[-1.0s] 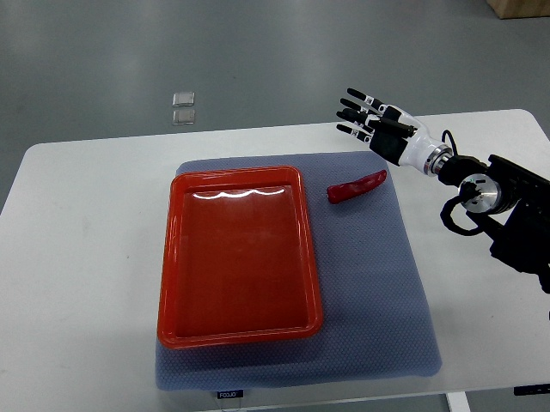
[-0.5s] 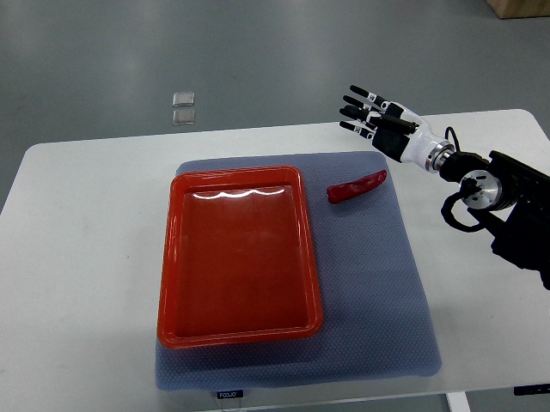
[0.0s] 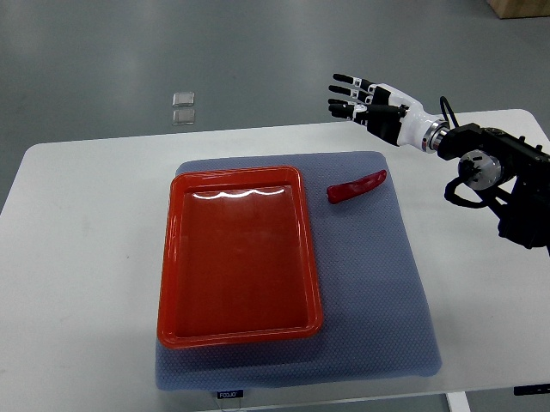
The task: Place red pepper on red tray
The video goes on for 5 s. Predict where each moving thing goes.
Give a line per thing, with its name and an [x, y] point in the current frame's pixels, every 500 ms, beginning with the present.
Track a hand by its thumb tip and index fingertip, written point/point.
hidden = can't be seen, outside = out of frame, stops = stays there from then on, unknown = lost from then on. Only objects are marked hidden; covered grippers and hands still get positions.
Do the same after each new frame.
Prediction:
red pepper: [356, 187] [356, 187] [356, 187] [356, 187] [356, 187] [341, 186] [316, 183] [292, 181] [263, 226] [253, 254] [252, 257]
black and white robot hand: [330, 108]/[333, 76] [362, 142]/[346, 94] [369, 179]/[336, 138] [367, 193]/[333, 158] [363, 200]/[333, 173] [347, 201]/[320, 178] [322, 197]/[297, 176] [298, 192]/[274, 174] [272, 235]/[245, 220] [270, 259]/[223, 233] [271, 200]/[236, 147]

